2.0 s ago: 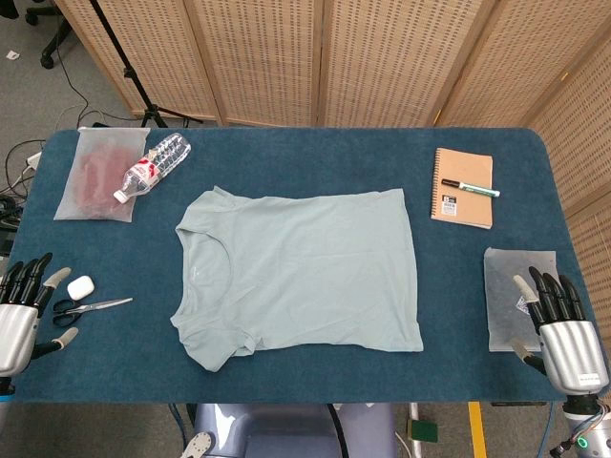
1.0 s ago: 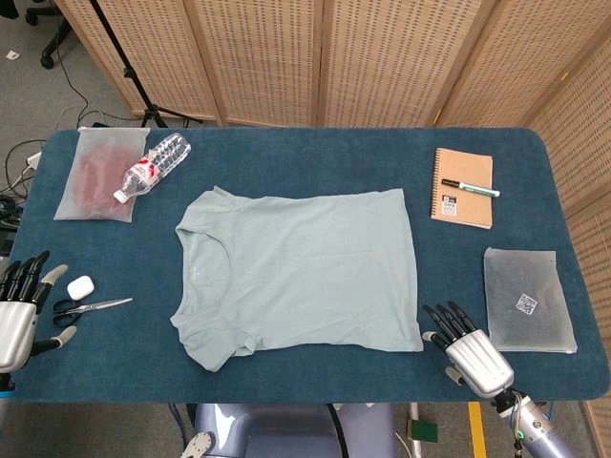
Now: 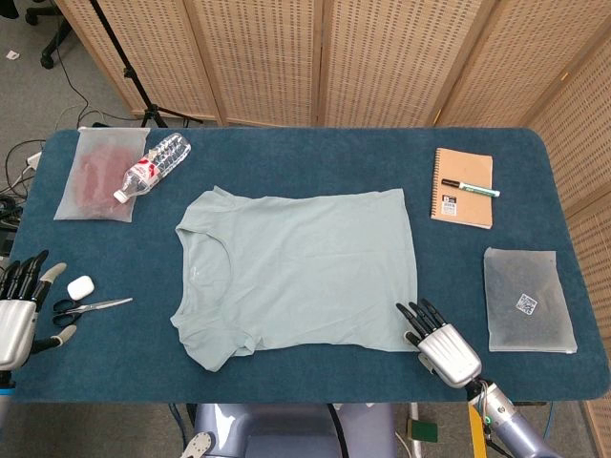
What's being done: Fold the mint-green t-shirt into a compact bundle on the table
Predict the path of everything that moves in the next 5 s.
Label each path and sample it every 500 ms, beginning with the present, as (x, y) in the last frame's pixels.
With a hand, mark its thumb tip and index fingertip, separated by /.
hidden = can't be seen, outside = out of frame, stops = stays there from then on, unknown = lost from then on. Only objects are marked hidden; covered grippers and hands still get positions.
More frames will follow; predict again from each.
mint-green t-shirt: (295, 273) (295, 273) (295, 273) (295, 273) (295, 273) (295, 273) (295, 273) (291, 279) (288, 298) (285, 320) (285, 318)
left robot hand: (74, 327)/(65, 264) (79, 329)/(72, 267) (128, 356)/(140, 316) (177, 365)/(187, 339) (198, 363)/(206, 344) (201, 359)/(205, 351) (202, 360)/(205, 354) (193, 371)/(195, 366) (181, 394)/(183, 390) (168, 414)/(171, 409) (165, 385)/(168, 381)
right robot hand: (420, 356)/(406, 337) (416, 352)/(405, 338) (411, 352)/(401, 340) (411, 351)/(402, 341) (411, 350)/(402, 340) (411, 349)/(403, 340) (410, 350)/(401, 341) (401, 368)/(393, 360) (394, 399)/(384, 394) (395, 428)/(383, 422) (402, 398)/(391, 390)

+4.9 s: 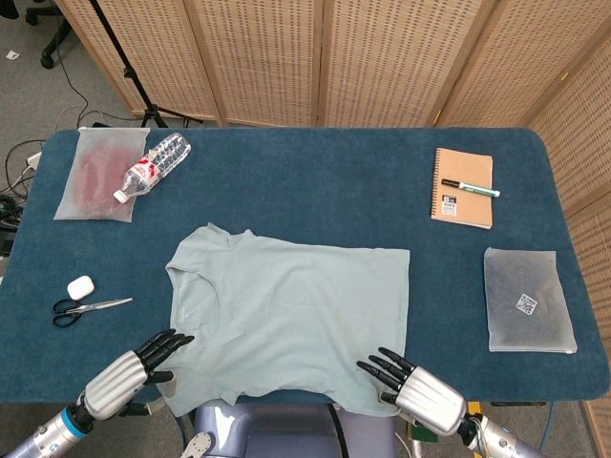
mint-green t-shirt: (285, 322) (284, 303) (282, 293) (281, 286) (282, 283) (283, 282) stops
left robot hand: (166, 400)/(169, 395) (160, 327)/(165, 326) (168, 288)/(172, 285) (173, 264)/(176, 259) (174, 253)/(177, 248) (179, 248)/(182, 243) (180, 241)/(183, 235) (181, 233)/(182, 227) (187, 231)/(187, 226) (190, 237)/(186, 200) (187, 250)/(190, 193)
right robot hand: (400, 412)/(388, 405) (410, 341)/(403, 331) (407, 302)/(403, 295) (403, 276)/(400, 270) (400, 263)/(397, 257) (412, 268)/(405, 231) (432, 281)/(425, 219) (449, 295)/(447, 232) (449, 299)/(448, 237) stops

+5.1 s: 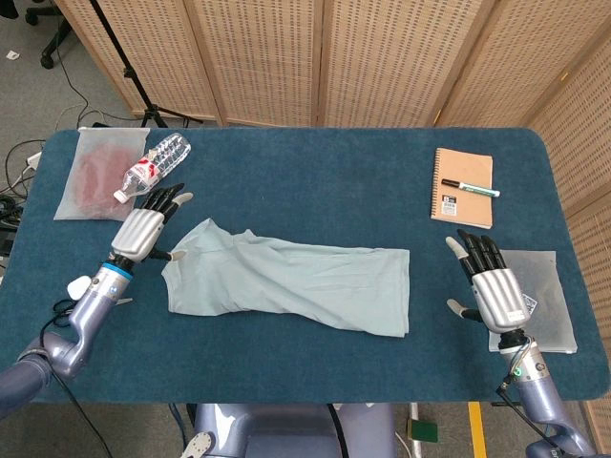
mint-green t-shirt: (284, 279) (284, 279) (284, 279) (284, 279) (284, 279) (284, 279) (281, 279) (253, 276) (201, 271) (155, 266) (145, 264)
left robot hand: (185, 253)/(191, 196) (152, 265)/(164, 238) (157, 273)/(173, 248) (164, 274)/(182, 249) (170, 271)/(185, 252) (173, 266)/(181, 255) (166, 261)/(172, 254) (131, 255)/(137, 246) (73, 250)/(79, 236) (23, 250)/(29, 227) (32, 234)/(38, 213)

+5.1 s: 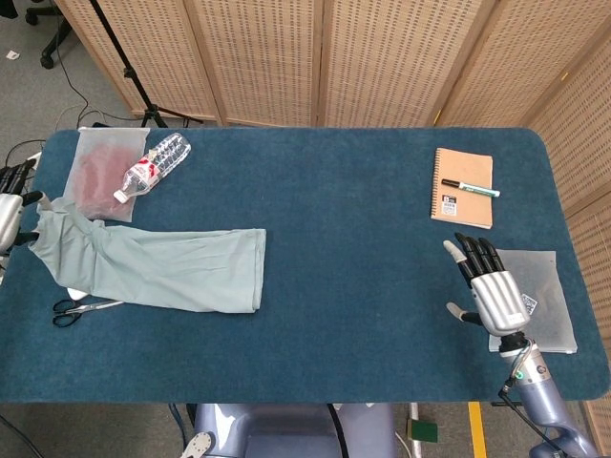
mint-green t-shirt: (148, 263) (186, 267) (199, 270) stops
left robot hand: (42, 228)/(48, 209) (142, 241)/(158, 223) (204, 262)/(215, 249) (224, 270)/(232, 260) (240, 271)/(246, 261) (243, 272)/(264, 243) (230, 278)/(263, 236) (220, 279)/(251, 236) (217, 275)/(244, 231) (232, 291)/(266, 252) (236, 293)/(272, 254)

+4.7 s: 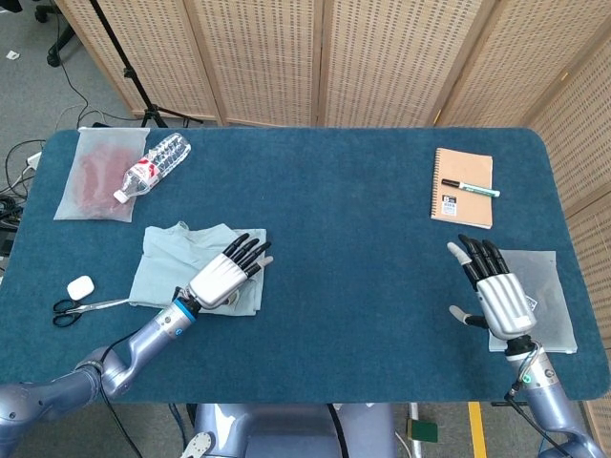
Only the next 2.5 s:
left robot hand: (236, 296)/(272, 259) (237, 292)/(272, 251) (233, 291)/(265, 248) (226, 291)/(256, 245) (197, 288)/(219, 235) (162, 282)/(172, 222)

